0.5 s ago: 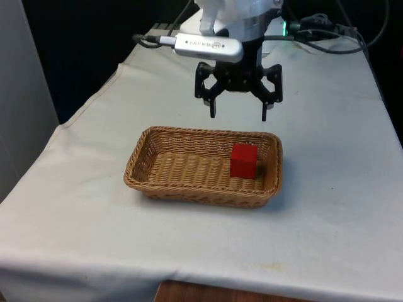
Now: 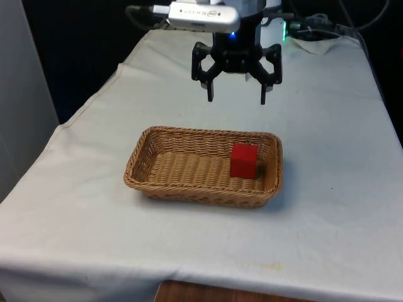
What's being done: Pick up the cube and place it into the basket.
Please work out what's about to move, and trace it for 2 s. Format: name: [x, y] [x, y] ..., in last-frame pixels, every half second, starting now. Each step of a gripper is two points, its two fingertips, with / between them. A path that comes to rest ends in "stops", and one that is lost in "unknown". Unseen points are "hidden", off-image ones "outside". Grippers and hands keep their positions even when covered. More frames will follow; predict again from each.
robot gripper: [210, 101]/[263, 104] [208, 89]/[262, 92] [211, 78]/[264, 79] [214, 67]/[267, 67] [218, 59]/[271, 59]

